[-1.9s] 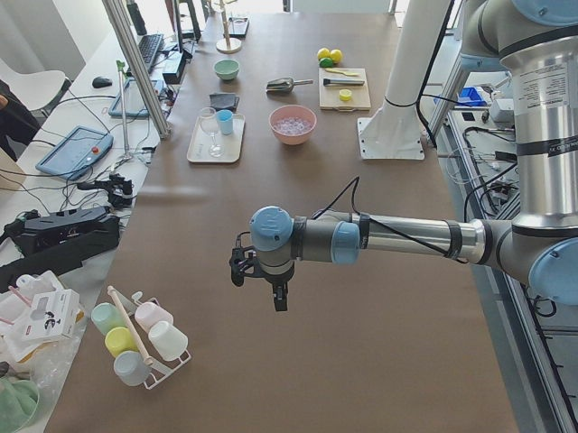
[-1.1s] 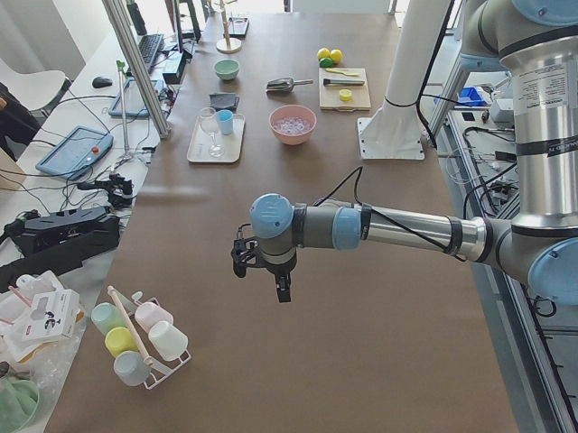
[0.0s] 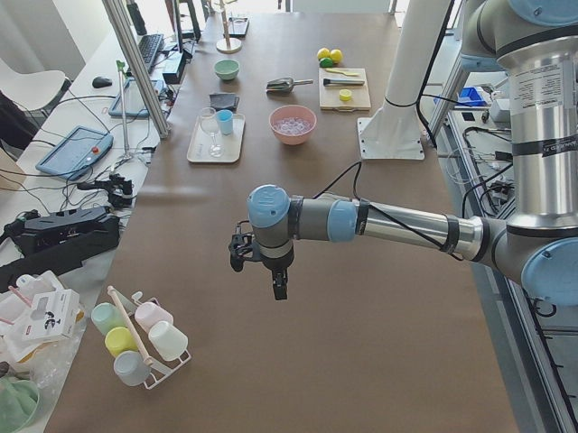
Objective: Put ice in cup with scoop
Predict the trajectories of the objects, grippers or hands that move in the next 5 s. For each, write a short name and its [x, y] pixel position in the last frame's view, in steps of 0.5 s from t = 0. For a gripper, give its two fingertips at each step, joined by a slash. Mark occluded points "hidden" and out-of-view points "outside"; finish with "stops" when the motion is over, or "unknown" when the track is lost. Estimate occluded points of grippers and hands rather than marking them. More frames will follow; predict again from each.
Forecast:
robot's left gripper: [282, 295]/[281, 264] [274, 286]/[275, 256] [260, 244]/[269, 218] [260, 212]/[277, 191] [272, 192]/[293, 177] [280, 185]/[301, 173] [283, 173]/[305, 164] [290, 164]/[312, 159] [298, 158]/[320, 154] [287, 159]/[308, 155] [279, 156]/[300, 157]
robot's right gripper: [285, 9]/[285, 2] [285, 17]/[286, 10] [292, 35]/[294, 28] [302, 62]/[304, 53] [308, 78]/[308, 68] [310, 86]/[310, 76] [311, 87]/[311, 78] [312, 87]/[312, 79] [310, 87]/[310, 79] stops

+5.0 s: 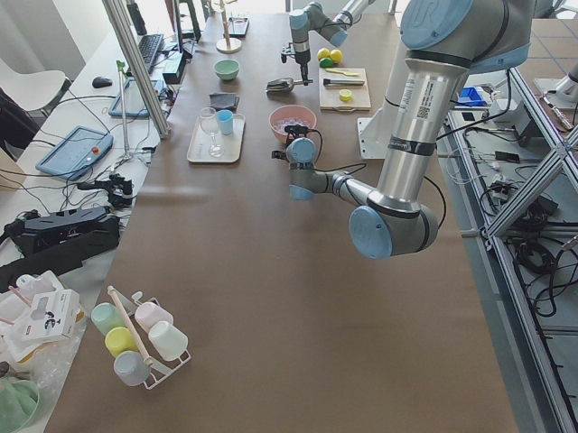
metal scoop: [284, 85] [281, 76] [274, 68] [267, 60] [273, 60] [279, 61] [287, 72] [295, 82] [301, 90] [304, 95] [305, 98]
robot's right gripper: [310, 85]/[310, 83] [307, 78]/[307, 76] [294, 57]/[292, 55] [292, 52]/[289, 50] [294, 44]/[291, 42] [309, 47]/[305, 46] [322, 55]/[318, 54] [319, 58]/[316, 57] [316, 62]/[313, 61] [319, 66]/[314, 65] [320, 69]/[316, 68]

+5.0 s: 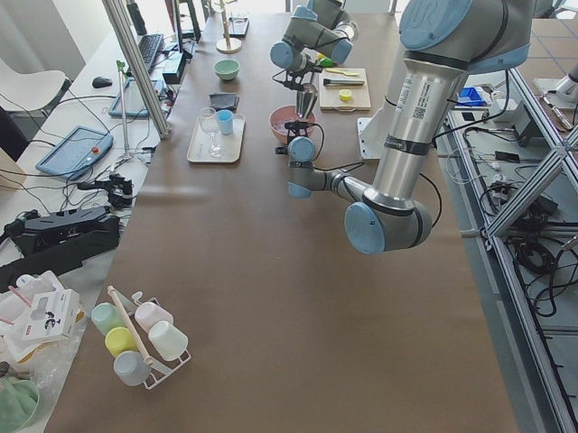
metal scoop: [305, 98] [304, 104] [301, 109] [298, 113] [295, 117] [296, 117] [297, 116] [298, 115] [301, 114] [305, 111] [309, 104]
robot's right gripper: [320, 69]/[316, 68] [320, 72]/[316, 71] [315, 82]/[311, 81] [312, 93]/[308, 92] [309, 98]/[305, 97] [308, 101]/[303, 101] [308, 102]/[304, 101] [308, 104]/[304, 103] [309, 107]/[304, 107] [312, 107]/[307, 107] [316, 99]/[312, 98]

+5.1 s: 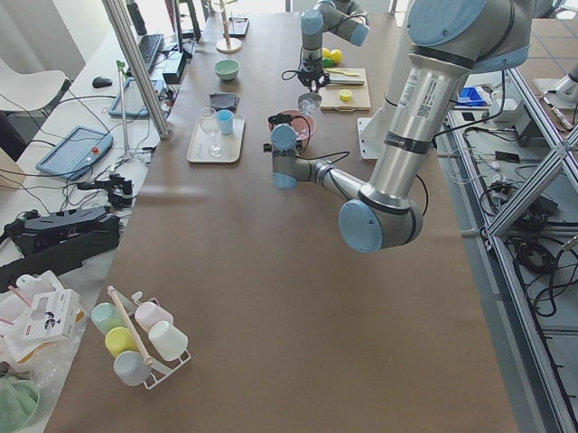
metal scoop: [310, 102] [301, 88] [287, 78] [273, 68] [267, 67] [265, 67] [262, 68] [256, 76] [248, 85] [246, 90] [244, 95]
robot's left gripper: [272, 151]/[293, 149] [274, 147]/[295, 145] [278, 151]/[299, 148] [279, 157]/[301, 152] [278, 168]/[300, 161] [277, 183]/[298, 173] [273, 214]/[292, 198] [273, 250]/[285, 227] [273, 267]/[281, 240] [273, 269]/[279, 242] [273, 273]/[279, 246]
robot's right gripper: [318, 96]/[313, 96] [317, 83]/[312, 83] [305, 70]/[302, 69] [298, 67]/[296, 64] [299, 66]/[298, 64] [298, 68]/[297, 65] [294, 71]/[293, 68] [288, 79]/[288, 76] [280, 86]/[280, 83] [271, 92]/[271, 89] [271, 97]/[271, 94]

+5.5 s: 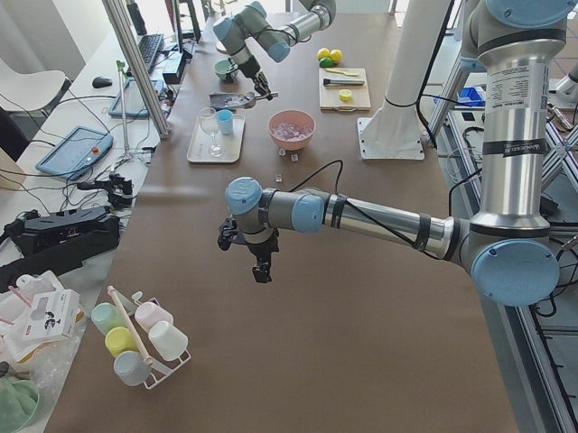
robot's left gripper: [268, 279]/[275, 252] [266, 282]/[273, 255] [265, 286]/[271, 257] [266, 290]/[271, 260] [269, 299]/[272, 268] [272, 309]/[277, 278] stops
robot's right gripper: [273, 98]/[273, 96] [274, 98]/[275, 96] [272, 93]/[273, 91] [271, 91]/[273, 90] [271, 90]/[272, 89] [267, 86]/[269, 85] [267, 84]/[269, 83] stops

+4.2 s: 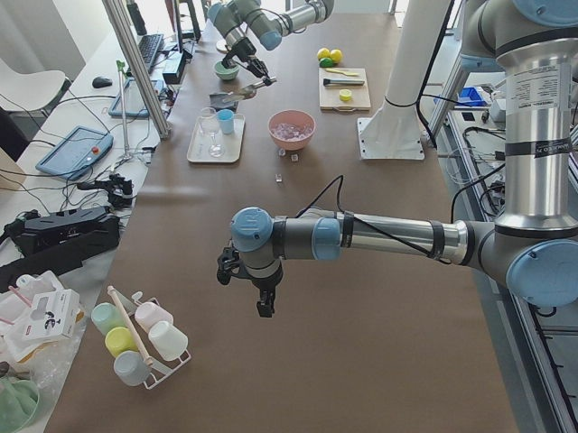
metal scoop: [243, 92] [243, 91] [242, 91] [242, 90] [243, 90] [243, 90] [243, 90] [244, 89] [252, 79] [263, 73] [278, 75]
robot's right gripper: [271, 83]/[273, 83] [271, 83]/[273, 83] [270, 81]/[271, 81] [269, 80]/[271, 80] [269, 79]/[271, 80] [269, 78]/[272, 79] [269, 78]/[272, 79] [272, 79]/[274, 79] [281, 75]/[281, 74] [296, 70]/[296, 69] [308, 73]/[307, 71]

